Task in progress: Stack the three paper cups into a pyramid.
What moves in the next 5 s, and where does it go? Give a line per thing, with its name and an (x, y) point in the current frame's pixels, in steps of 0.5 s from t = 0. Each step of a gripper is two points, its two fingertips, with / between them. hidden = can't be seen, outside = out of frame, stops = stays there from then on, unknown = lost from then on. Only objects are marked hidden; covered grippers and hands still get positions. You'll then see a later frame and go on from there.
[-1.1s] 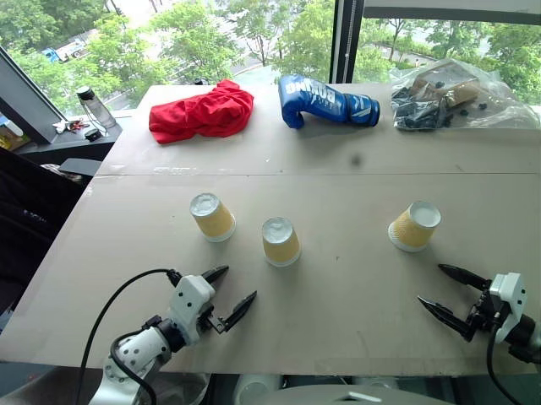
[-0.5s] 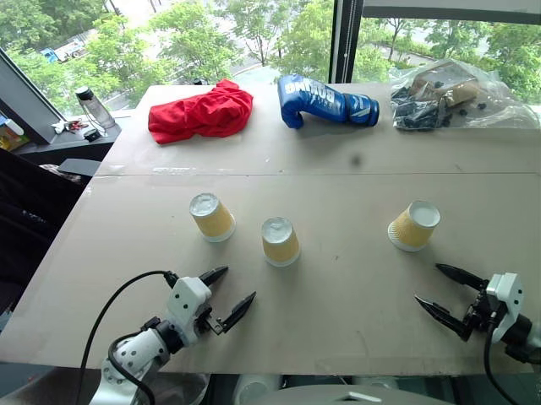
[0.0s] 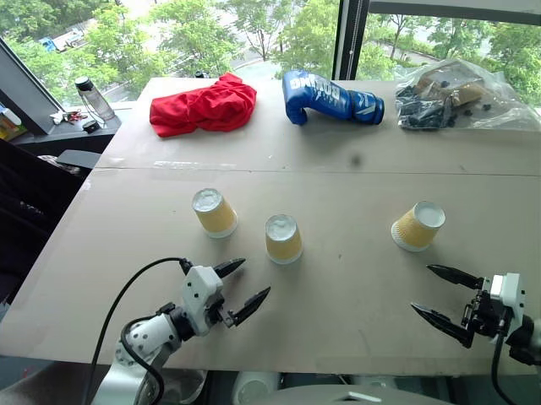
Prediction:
yellow paper cup: (283, 239) (283, 239) (285, 240) (301, 224) (320, 205) (332, 194) (330, 193) stops
yellow paper cup: (417, 227) (417, 227) (415, 224) (414, 224) (413, 223) (412, 223) (411, 222) (409, 217) (397, 202) (364, 194) (363, 193)
left gripper: (246, 259)/(270, 287) (265, 218)/(291, 246) (276, 217)/(298, 238) (293, 203)/(315, 224) (315, 185)/(337, 207) (325, 178)/(349, 204) (320, 194)/(340, 232) (318, 203)/(337, 244) (292, 199)/(317, 233) (280, 197)/(307, 226) (277, 197)/(306, 227)
right gripper: (427, 266)/(411, 303) (418, 259)/(402, 304) (419, 243)/(401, 289) (416, 231)/(393, 273) (413, 220)/(384, 254) (423, 209)/(388, 234) (448, 201)/(408, 216) (437, 198)/(400, 211) (420, 185)/(392, 195) (382, 175)/(358, 187) (380, 173)/(347, 194)

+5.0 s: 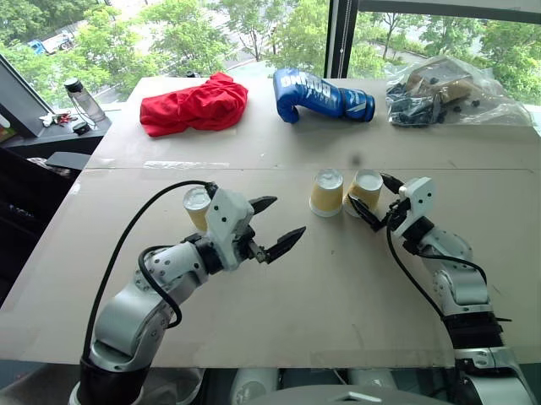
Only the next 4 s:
yellow paper cup: (207, 211) (207, 211) (210, 208) (210, 208) (210, 207) (271, 110) (355, 139) (360, 151) (358, 159)
left gripper: (277, 197)/(306, 227) (202, 194)/(246, 208) (170, 201)/(214, 208) (182, 189)/(222, 196) (191, 186)/(216, 192) (263, 79)/(284, 96) (363, 104)/(375, 127) (370, 116)/(383, 145) (369, 119)/(385, 158)
right gripper: (380, 173)/(347, 194) (400, 204)/(381, 240) (389, 211)/(377, 256) (388, 211)/(375, 256) (389, 208)/(374, 251) (412, 194)/(391, 231) (434, 186)/(403, 214) stops

